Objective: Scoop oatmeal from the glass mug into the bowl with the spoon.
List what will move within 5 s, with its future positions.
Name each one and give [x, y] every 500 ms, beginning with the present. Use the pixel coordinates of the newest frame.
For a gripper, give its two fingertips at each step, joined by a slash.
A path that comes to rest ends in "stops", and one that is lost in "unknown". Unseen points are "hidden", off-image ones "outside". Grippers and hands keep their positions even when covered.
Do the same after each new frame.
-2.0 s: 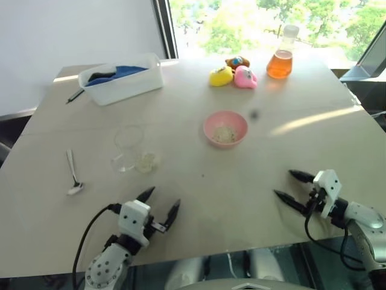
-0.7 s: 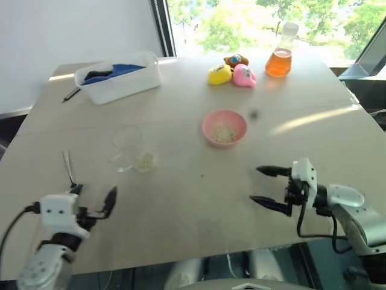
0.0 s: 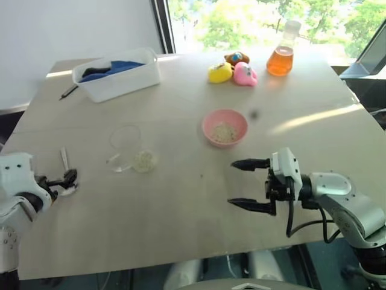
metal spoon: [67, 173] [67, 175] [58, 181] [101, 156] [162, 135] [211, 118] [210, 120] [210, 124] [217, 113] [220, 108] [222, 106]
clear glass mug: [132, 149] [129, 151] [126, 152] [127, 151] [125, 151] [123, 152] [122, 153] [122, 153] [122, 153] [129, 150] [129, 150]
left gripper: [46, 176]/[76, 170] [65, 176]/[80, 174] [58, 185]/[62, 186] [101, 161]/[104, 162] [159, 138]/[162, 141] [205, 121]/[207, 124] [206, 125]/[209, 128] [195, 115]/[204, 127] [149, 108]/[172, 123] [54, 185]/[86, 182] [75, 170]/[103, 171]
right gripper: [230, 164]/[227, 201] [232, 159]/[226, 192] [232, 156]/[227, 188] [230, 135]/[224, 157] [227, 110]/[222, 120] [223, 86]/[220, 88] [227, 91]/[226, 93] [229, 95]/[227, 97] [238, 85]/[236, 86] [242, 80]/[241, 82] [244, 78]/[242, 80]

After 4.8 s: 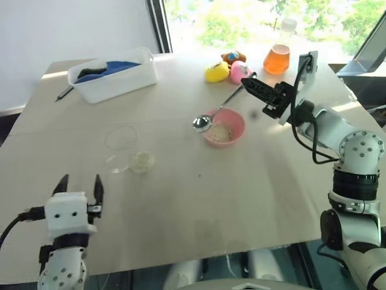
metal spoon: [221, 106] [223, 105] [223, 105] [223, 105] [224, 105] [223, 104] [195, 91] [187, 112] [185, 126] [191, 116] [200, 107]
clear glass mug: [130, 150] [127, 151] [126, 151] [129, 159] [133, 159] [136, 153] [161, 130] [173, 128] [178, 132] [180, 135] [181, 137]
left gripper: [68, 174]/[98, 174] [85, 164]/[111, 165] [91, 158]/[116, 160] [99, 157]/[114, 159] [106, 153]/[111, 155] [109, 147]/[113, 149] [135, 121]/[138, 122] [149, 117]/[152, 118] [157, 119]/[160, 121] [158, 122]/[162, 125] [158, 124]/[162, 127]
right gripper: [243, 79]/[241, 80] [244, 77]/[243, 79] [245, 77]/[243, 79] [244, 77]/[242, 79] [245, 77]/[243, 79] [244, 76]/[243, 78] [216, 56]/[214, 58] [196, 85]/[193, 88] [189, 105]/[185, 108] [198, 92]/[195, 94] [215, 80]/[213, 82]

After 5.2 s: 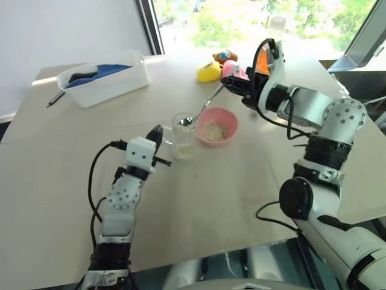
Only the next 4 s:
metal spoon: [204, 106] [217, 94] [225, 88] [223, 87] [204, 72] [188, 113] [186, 140] stops
left gripper: [159, 124]/[163, 127] [157, 127]/[160, 130] [155, 129]/[159, 132] [155, 131]/[159, 134] [156, 132]/[159, 134] [156, 132]/[160, 135] [158, 135]/[162, 138] [160, 144]/[166, 148] [152, 152]/[162, 155]
right gripper: [222, 79]/[220, 80] [239, 66]/[237, 68] [242, 63]/[240, 65] [223, 65]/[220, 68] [220, 36]/[218, 37] [194, 86]/[191, 88] [199, 75]/[181, 79] [207, 62]/[194, 65] [223, 65]/[204, 69]

